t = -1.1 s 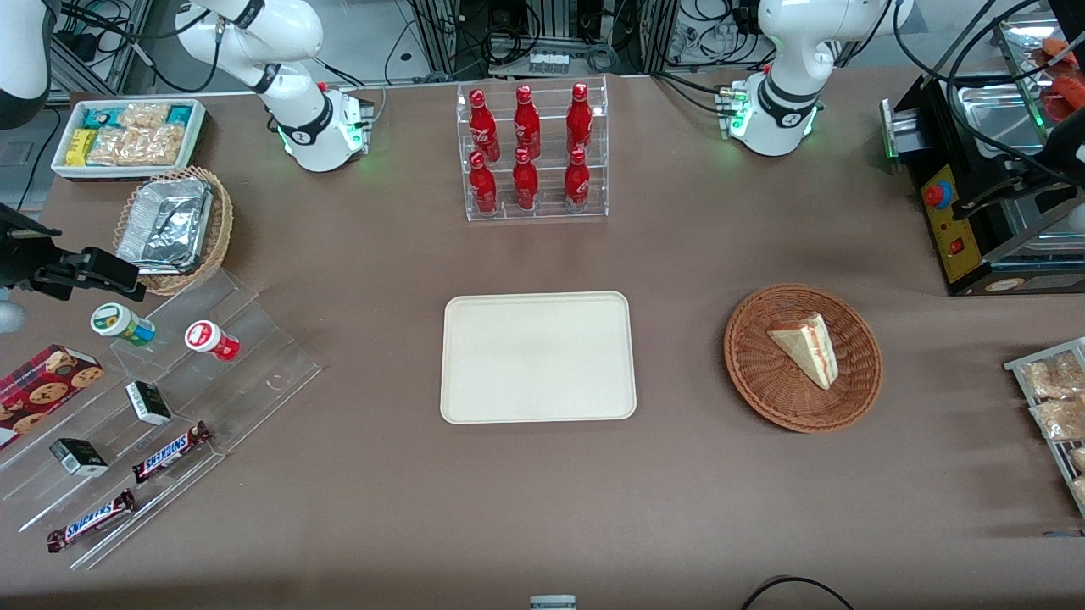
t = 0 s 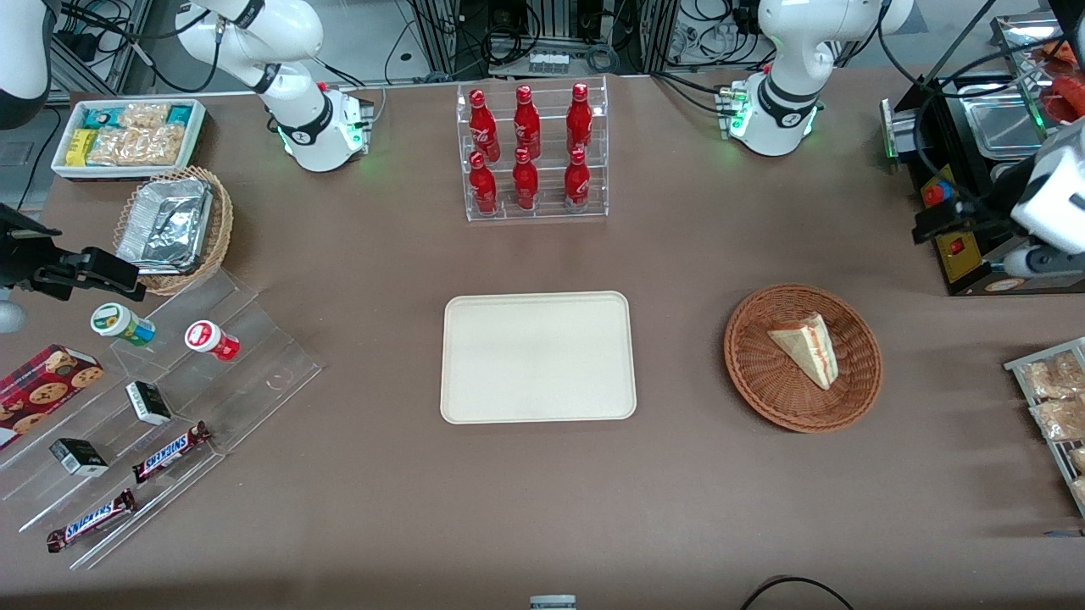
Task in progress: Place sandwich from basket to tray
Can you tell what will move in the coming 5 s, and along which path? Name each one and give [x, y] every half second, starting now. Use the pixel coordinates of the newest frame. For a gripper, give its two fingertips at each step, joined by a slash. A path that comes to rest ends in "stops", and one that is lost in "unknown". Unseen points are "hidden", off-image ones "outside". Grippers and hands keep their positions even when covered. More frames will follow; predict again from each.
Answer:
wrapped triangular sandwich: [807, 347] [807, 347] [807, 347] [807, 347] [807, 347] [807, 347] [807, 347] [806, 350] [819, 350] [821, 348] [769, 348]
gripper: [917, 237]/[983, 230] [885, 287]/[939, 268] [856, 314]/[900, 287] [820, 332]/[861, 304] [806, 348]/[845, 321] [798, 356]/[836, 328] [791, 352]/[825, 327] [790, 344]/[803, 334] [812, 342]/[823, 334] [819, 332]/[829, 327] [763, 326]/[775, 324]

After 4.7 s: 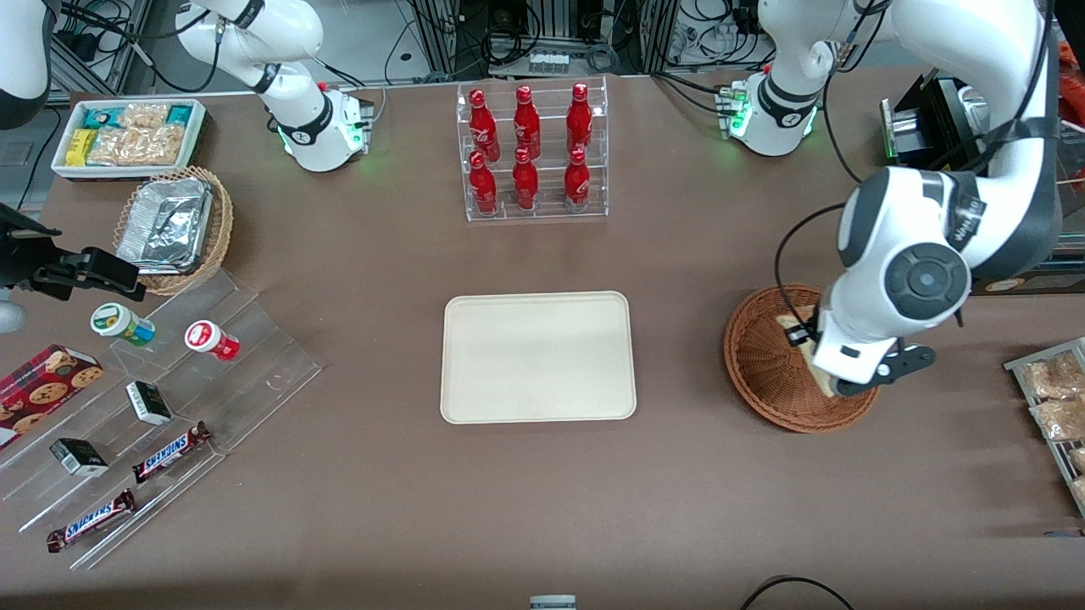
wrapped triangular sandwich: [817, 347] [741, 349] [665, 350] [616, 364] [587, 371] [578, 367] stops
gripper: [807, 332]/[818, 327] [738, 321]/[750, 321] [664, 323]/[675, 324] [607, 346]/[617, 346] [589, 357]/[598, 357] [577, 350]/[587, 351] [577, 350]/[591, 351] [566, 353]/[610, 357] [566, 372]/[615, 372] [643, 398]/[698, 389] [771, 374]/[833, 364]

